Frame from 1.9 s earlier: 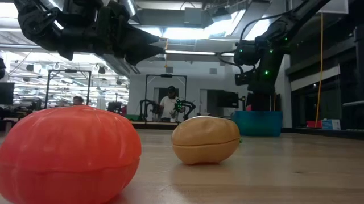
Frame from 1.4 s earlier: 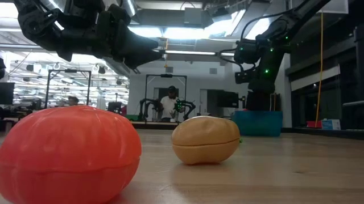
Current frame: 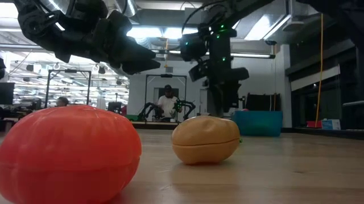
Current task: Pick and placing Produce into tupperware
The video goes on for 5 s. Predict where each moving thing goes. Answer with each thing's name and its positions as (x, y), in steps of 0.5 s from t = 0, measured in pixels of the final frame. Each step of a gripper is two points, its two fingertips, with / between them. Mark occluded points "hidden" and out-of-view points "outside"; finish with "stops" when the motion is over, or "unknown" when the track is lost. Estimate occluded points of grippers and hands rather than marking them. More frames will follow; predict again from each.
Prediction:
small red toy cherry: hidden hidden hidden hidden hidden hidden hidden (227, 82) (244, 73) (258, 80) (265, 91)
robot's left gripper: (160, 65)/(155, 57) (160, 66)/(155, 57) (160, 68)/(155, 59) (160, 68)/(155, 60) (159, 70)/(154, 62) (159, 70)/(154, 62) (158, 72)/(153, 64) (158, 74)/(152, 67) (158, 74)/(152, 67) (160, 67)/(155, 60) (160, 67)/(155, 59)
robot's right gripper: (227, 111)/(219, 111) (229, 122)/(221, 120) (230, 127)/(222, 124) (230, 132)/(223, 129) (233, 134)/(227, 133) (232, 134)/(228, 132) (216, 123)/(214, 121) (217, 85)/(217, 85) (238, 72)/(239, 73) (253, 75)/(253, 78) (259, 90)/(261, 91)

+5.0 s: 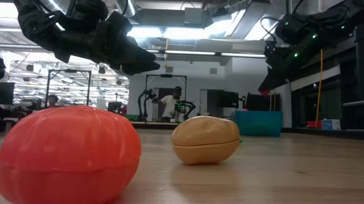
small red toy cherry: (265, 91) (259, 107) hidden hidden hidden hidden hidden hidden hidden hidden hidden
robot's left gripper: (160, 67)/(155, 59) (160, 67)/(155, 59) (160, 67)/(155, 59) (160, 67)/(155, 60) (160, 67)/(156, 61) (151, 63)/(150, 57) (131, 66)/(129, 61) (130, 72)/(128, 67) (129, 75)/(127, 71) (128, 79)/(125, 75) (128, 79)/(125, 75)
robot's right gripper: (259, 90)/(261, 91) (254, 106)/(256, 106) (250, 115)/(251, 116) (253, 116)/(254, 117) (252, 111)/(255, 113) (234, 77)/(234, 85) (223, 71)/(222, 81) (210, 67)/(209, 76) (198, 94)/(197, 97) (192, 109)/(191, 111) (185, 121)/(184, 121)

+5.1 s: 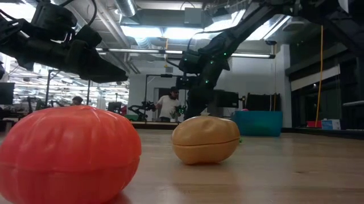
robot's left gripper: (128, 79)/(125, 75) (128, 79)/(125, 75) (128, 80)/(125, 75) (126, 85)/(123, 82) stops
robot's right gripper: (186, 123)/(185, 122) (182, 122)/(181, 120) (178, 113)/(176, 112) (173, 100)/(172, 102) (178, 105)/(178, 108) (183, 115)/(182, 115) (184, 121)/(183, 120) (188, 130)/(187, 128) stops

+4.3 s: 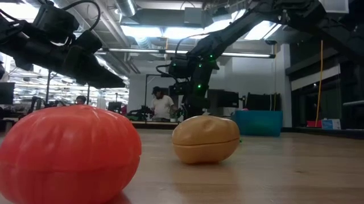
small pinkish-red toy cherry: hidden hidden hidden (187, 111) (191, 105) (195, 100) (196, 89) (208, 87) (225, 85) (238, 84) (245, 84)
robot's left gripper: (125, 87)/(122, 83) (125, 87)/(122, 83) (125, 87)/(122, 83) (125, 87)/(122, 83) (125, 86)/(122, 83) (125, 86)/(122, 83) (125, 86)/(122, 83) (125, 86)/(122, 83) (127, 83)/(124, 79) (127, 81)/(125, 76) (127, 80)/(125, 75)
robot's right gripper: (187, 129)/(185, 127) (186, 129)/(185, 128) (190, 128)/(189, 128) (189, 110)/(189, 110) (200, 101)/(200, 102) (196, 101)/(196, 101) (198, 85)/(199, 85) (207, 90)/(207, 91) (227, 85)/(227, 86) (237, 82)/(238, 82) (243, 84)/(244, 85)

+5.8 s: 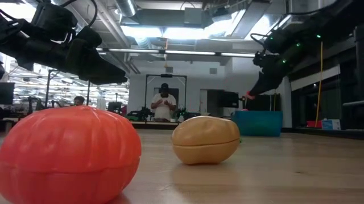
robot's left gripper: (128, 80)/(125, 75) (128, 80)/(125, 75) (127, 81)/(125, 76) (127, 81)/(125, 76) (127, 81)/(125, 76) (129, 73)/(127, 67) (129, 74)/(127, 66) (130, 71)/(127, 63) (131, 70)/(125, 63) (128, 68)/(120, 60) (123, 77)/(111, 70)
robot's right gripper: (249, 95)/(250, 96) (250, 112)/(250, 112) (248, 115)/(249, 116) (249, 115)/(250, 116) (250, 113)/(252, 115) (246, 86)/(248, 89) (247, 59)/(246, 65) (249, 64)/(248, 71) (248, 57)/(245, 65) (240, 46)/(239, 54) (222, 68)/(230, 78)

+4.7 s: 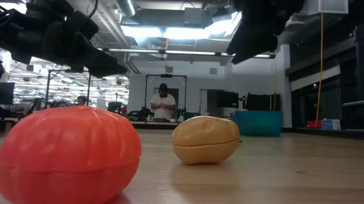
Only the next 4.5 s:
green toy pea pod: (219, 137) (219, 137) (219, 137) (219, 137) (219, 137) (220, 136) (231, 130) (251, 81) (269, 69) (280, 72)
robot's left gripper: (127, 71)/(117, 63) (120, 83)/(108, 77) (120, 83)/(107, 78) (118, 87)/(105, 82) (118, 88)/(104, 84) (118, 88)/(104, 84) (117, 88)/(104, 84) (118, 89)/(104, 85) (118, 88)/(105, 84) (119, 87)/(107, 81)
robot's right gripper: (229, 54)/(234, 63) (209, 74)/(220, 85) (210, 116)/(226, 117) (206, 119)/(223, 121) (209, 148)/(225, 145) (214, 153)/(223, 150) (218, 143)/(225, 141) (237, 90)/(242, 89) (266, 76)/(271, 77) (269, 73)/(270, 76)

